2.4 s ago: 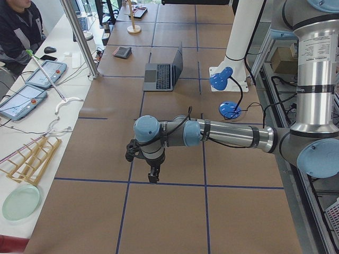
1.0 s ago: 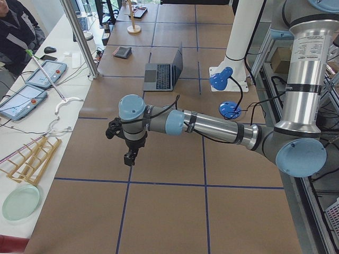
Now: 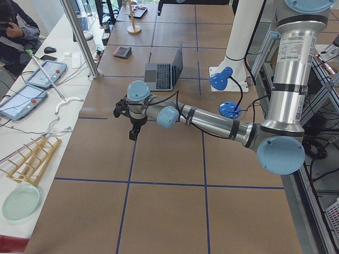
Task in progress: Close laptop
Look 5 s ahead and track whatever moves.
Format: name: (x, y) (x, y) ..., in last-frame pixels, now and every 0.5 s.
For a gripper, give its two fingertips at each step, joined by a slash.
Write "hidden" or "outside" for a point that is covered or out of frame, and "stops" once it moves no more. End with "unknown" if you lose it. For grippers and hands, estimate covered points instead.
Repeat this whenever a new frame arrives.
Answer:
left gripper: (131, 139)/(134, 140) (147, 122)/(149, 123) (161, 107)/(163, 108) (167, 99)/(170, 99) (174, 91)/(176, 92) (179, 86)/(181, 86) (182, 82)/(184, 82) (182, 79)/(184, 79) (180, 78)/(182, 78) (178, 77)/(180, 77) (174, 75)/(176, 75)
right gripper: (158, 15)/(160, 15) (166, 21)/(168, 21) (174, 27)/(176, 27) (181, 35)/(183, 35) (187, 41)/(188, 41) (188, 44)/(189, 44) (187, 45)/(189, 45) (186, 45)/(188, 45) (182, 45)/(183, 45) (177, 44)/(179, 45) (172, 43)/(174, 44)

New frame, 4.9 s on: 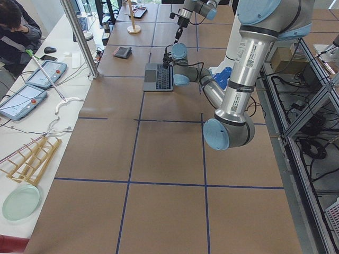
left gripper: (176, 76)/(178, 76) (170, 76)/(172, 76) (164, 76)/(166, 76) (158, 77)/(160, 77) (152, 80)/(153, 80) (146, 84)/(148, 85) (145, 89)/(147, 89) (139, 102)/(142, 102) (134, 114)/(137, 115) (130, 131)/(133, 132) (138, 162)/(141, 162)
right gripper: (174, 44)/(176, 44) (169, 44)/(170, 45) (164, 45)/(165, 45) (159, 46)/(161, 46) (154, 49)/(156, 50) (150, 53)/(152, 53) (148, 54)/(150, 54) (149, 41)/(151, 41) (150, 28)/(152, 28) (150, 17)/(152, 17) outside

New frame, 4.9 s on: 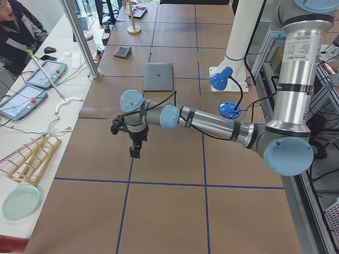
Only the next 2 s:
left gripper: (133, 157)/(137, 158) (149, 173)/(152, 173) (157, 181)/(160, 181) stops

